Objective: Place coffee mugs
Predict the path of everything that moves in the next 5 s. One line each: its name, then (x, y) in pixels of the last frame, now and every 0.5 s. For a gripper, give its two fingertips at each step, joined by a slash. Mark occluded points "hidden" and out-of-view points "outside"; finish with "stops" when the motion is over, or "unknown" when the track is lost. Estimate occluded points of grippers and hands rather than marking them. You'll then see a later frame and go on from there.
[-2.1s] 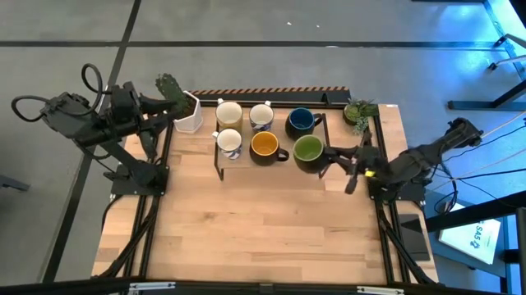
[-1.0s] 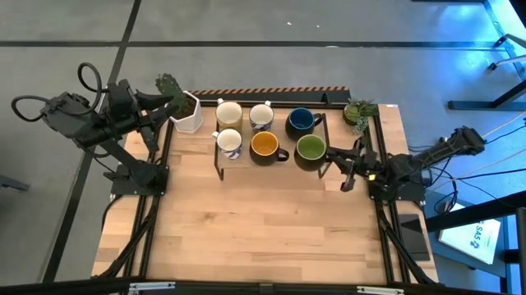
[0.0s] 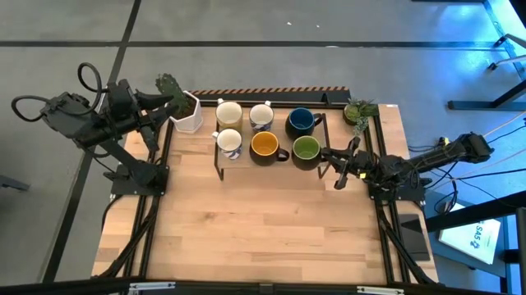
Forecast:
robot's right gripper: (323, 153)/(324, 151) (320, 153)/(321, 151) (318, 155)/(319, 152) (319, 153)/(320, 149) (318, 151)/(322, 144) (319, 147)/(324, 140) (318, 149)/(323, 139) (318, 151)/(323, 142) (317, 155)/(322, 143) (317, 158)/(321, 146) (323, 157)/(327, 145)

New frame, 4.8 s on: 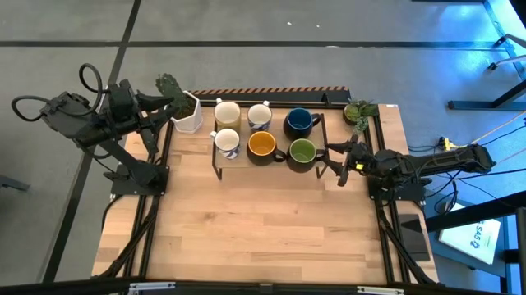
robot's left gripper: (175, 100)/(179, 107) (176, 102)/(180, 110) (174, 100)/(177, 108) (175, 104)/(178, 112) (176, 106)/(178, 114) (176, 106)/(178, 114) (176, 106)/(178, 114) (176, 106)/(179, 115) (176, 106)/(179, 115) (180, 116)/(181, 124) (186, 121)/(187, 130)
robot's right gripper: (321, 158)/(325, 146) (325, 163)/(326, 151) (326, 160)/(328, 148) (332, 158)/(332, 150) (310, 184)/(310, 184) (301, 187)/(301, 187) (297, 174)/(297, 174) (298, 169)/(298, 169) (299, 166)/(299, 166) (297, 175)/(297, 175) (348, 131)/(348, 131)

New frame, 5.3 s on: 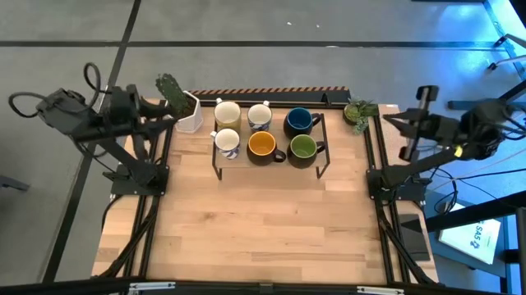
robot's left gripper: (179, 114)/(180, 122) (187, 137)/(188, 145) (187, 147)/(186, 154) (196, 162)/(195, 169) (198, 171)/(196, 177) (202, 175)/(201, 181) stops
robot's right gripper: (379, 119)/(379, 119) (374, 133)/(374, 133) (367, 136)/(367, 136) (352, 146)/(352, 145) (341, 155)/(341, 154) (339, 155)/(339, 155) (336, 160)/(336, 160) stops

